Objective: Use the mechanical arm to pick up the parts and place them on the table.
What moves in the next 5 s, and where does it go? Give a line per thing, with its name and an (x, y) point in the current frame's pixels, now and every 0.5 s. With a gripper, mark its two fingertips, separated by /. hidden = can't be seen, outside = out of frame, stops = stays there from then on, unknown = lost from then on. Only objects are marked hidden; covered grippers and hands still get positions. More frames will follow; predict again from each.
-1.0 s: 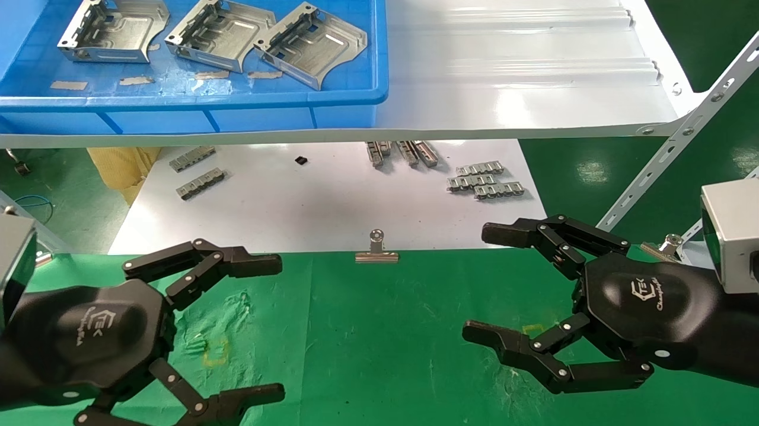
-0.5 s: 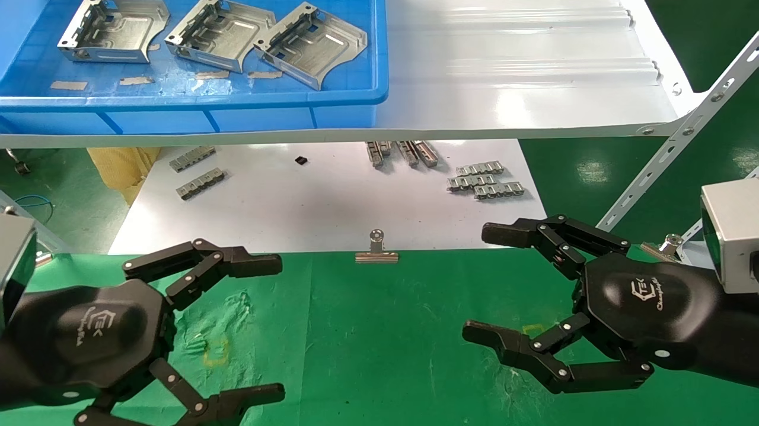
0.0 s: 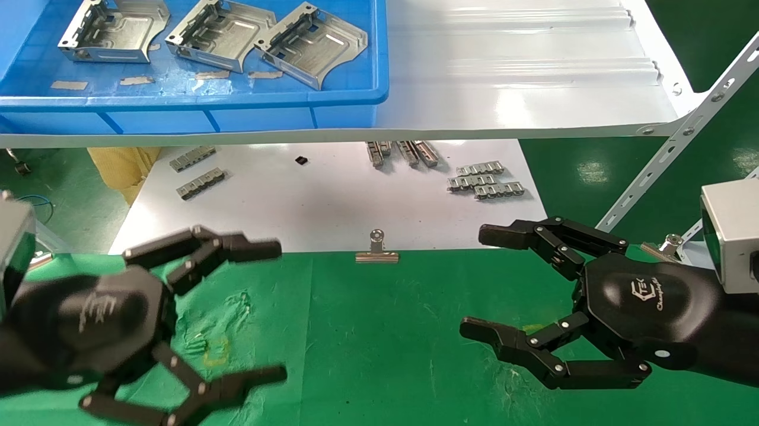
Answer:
stamped metal bracket: (221, 33) (221, 33) (221, 33) (221, 33) (221, 33) (221, 33) (220, 35) (224, 26) (230, 13) (245, 12) (241, 108)
left gripper: (280, 248)/(286, 373) (261, 73)/(297, 138) (232, 8)/(264, 39) (219, 7)/(232, 21) (207, 17)/(221, 28) (201, 18)/(216, 32) (198, 19)/(207, 27) (204, 13)/(211, 18) (211, 6)/(218, 8) (232, 0)/(240, 0) (247, 49)/(257, 60)
right gripper: (479, 234)/(460, 327) (466, 244)/(452, 306) (457, 259)/(452, 286) (455, 266)/(454, 278) stops

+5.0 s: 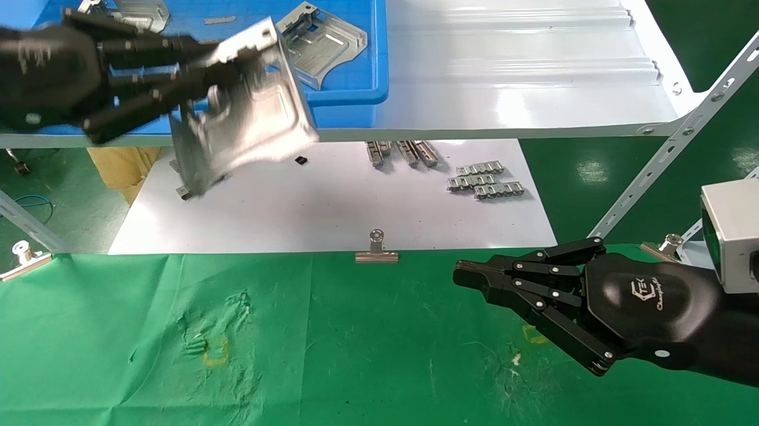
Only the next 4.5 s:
stamped metal bracket: (241, 108) (221, 303) (203, 409) (203, 382) (209, 363) stops
left gripper: (247, 49)/(257, 60) (234, 246)/(235, 267) (224, 362)/(221, 383) (219, 335)/(217, 353) (222, 321)/(221, 338) (223, 309)/(222, 338) (231, 290)/(228, 347) (249, 272)/(248, 357) (266, 264)/(269, 361) (277, 261)/(281, 371)
right gripper: (455, 267)/(454, 277) (455, 267)/(454, 277) (455, 267)/(454, 277) (455, 267)/(454, 277) (455, 267)/(454, 277) (455, 267)/(454, 277) (455, 266)/(453, 278) (455, 262)/(451, 282) (464, 247)/(452, 303) (476, 236)/(458, 323)

